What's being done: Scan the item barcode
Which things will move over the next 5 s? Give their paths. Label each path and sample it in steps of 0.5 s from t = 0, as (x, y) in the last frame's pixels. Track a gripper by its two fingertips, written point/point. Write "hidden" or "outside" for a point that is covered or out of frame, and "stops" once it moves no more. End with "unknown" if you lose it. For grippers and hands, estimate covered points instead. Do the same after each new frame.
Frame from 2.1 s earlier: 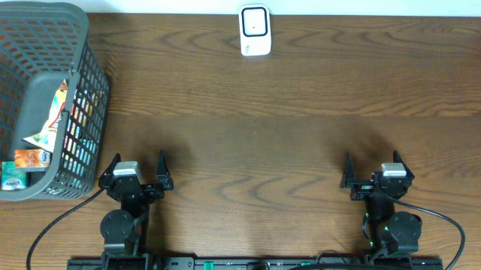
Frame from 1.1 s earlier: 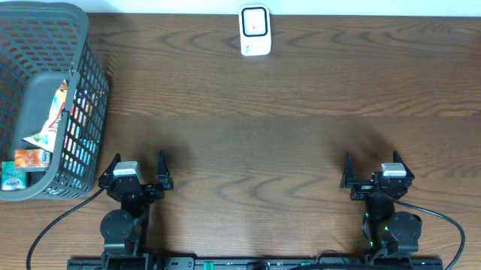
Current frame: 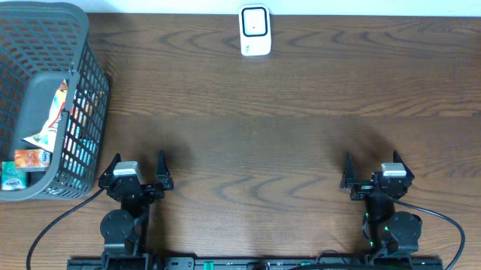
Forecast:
robot's left gripper: (121, 155)/(161, 153) (121, 155)/(161, 153) (121, 155)/(161, 153) (121, 155)/(161, 153) (121, 155)/(161, 153) (121, 155)/(161, 153) (154, 142)/(188, 165) (108, 81)/(161, 94) outside/(15, 28) outside/(40, 93) (38, 135)/(75, 126)

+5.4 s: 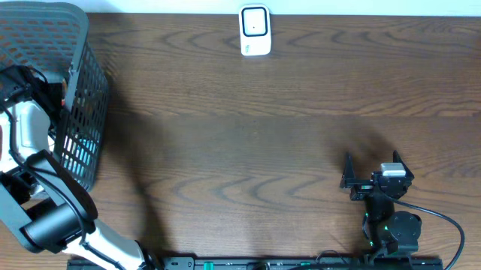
yellow and white snack bag: (62, 121) (57, 116) (57, 119) (56, 117) (61, 113) (49, 87) (32, 38) (187, 74) (250, 107) (261, 109) (261, 109)
robot's left gripper: (45, 128)/(80, 126) (67, 126)/(68, 126) outside/(39, 68) (16, 109)/(53, 98) (58, 120)/(78, 112) (36, 85)/(38, 84) (8, 18)/(9, 16) (202, 74)/(203, 73) (245, 105)/(255, 99) (230, 51)/(250, 47) (54, 32)/(84, 14)

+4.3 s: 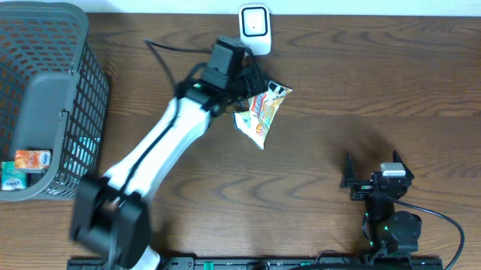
orange tissue pack: (32, 158) hidden hidden (32, 158) (32, 158) (34, 157) (36, 155) (22, 65) (153, 71) (289, 108) (286, 114)
robot's left gripper: (253, 83)/(269, 77) (119, 25)/(150, 16) (7, 43)/(34, 20) outside (9, 155)/(25, 124) (34, 175)/(46, 148) (38, 158)/(41, 152) outside (226, 51)/(234, 52) (284, 107)/(296, 109) (255, 69)/(285, 72)

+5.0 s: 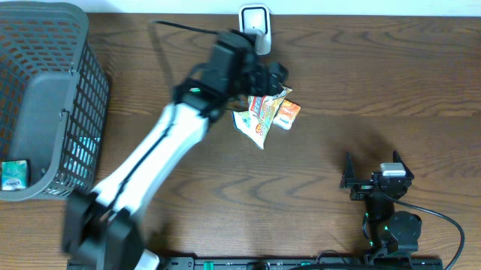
light teal wipes packet: (77, 156) (77, 156) (77, 156) (77, 156) (72, 162) (57, 115) (41, 68) (37, 23) (158, 42) (200, 69) (226, 93)
robot's left gripper: (255, 69)/(285, 72) (81, 25)/(116, 13) outside/(17, 93) (54, 164)/(79, 143) (71, 158)/(87, 146) (79, 149)/(80, 148) outside outside (169, 17)/(171, 16) (193, 55)/(195, 55) (231, 79)/(233, 79)

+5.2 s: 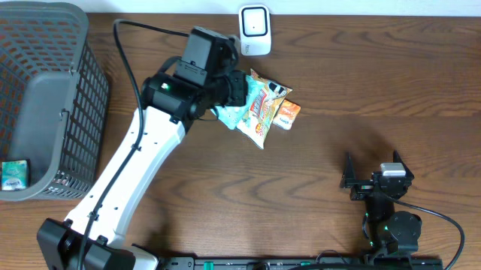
light teal wipes packet: (238, 101) (240, 103) (254, 114) (264, 123) (273, 132) (277, 136) stops
robot's left gripper: (242, 86)/(245, 86) (246, 90)/(248, 90) (259, 97)/(261, 96) (271, 109)/(285, 106) (202, 41)/(236, 39) outside/(6, 49) (17, 153)/(36, 120) (50, 180)/(64, 151) (59, 186)/(69, 167) (62, 165)/(72, 151) (77, 131)/(90, 113)

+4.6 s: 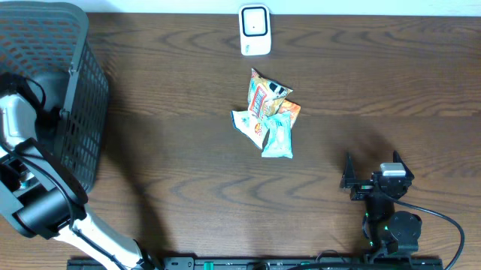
dark green packet with round label: hidden hidden hidden (74, 156) hidden hidden hidden (131, 73) (195, 86) (224, 100) (235, 94)
robot's left gripper: (71, 147)/(81, 133) (76, 130)/(90, 112) (49, 155)/(75, 132) (54, 166)/(79, 144) (64, 164)/(86, 142) (78, 154)/(82, 148) (23, 101)/(28, 94) (68, 71)/(75, 65) (211, 80)/(218, 78) (218, 100)/(225, 97) (219, 94)/(231, 90)

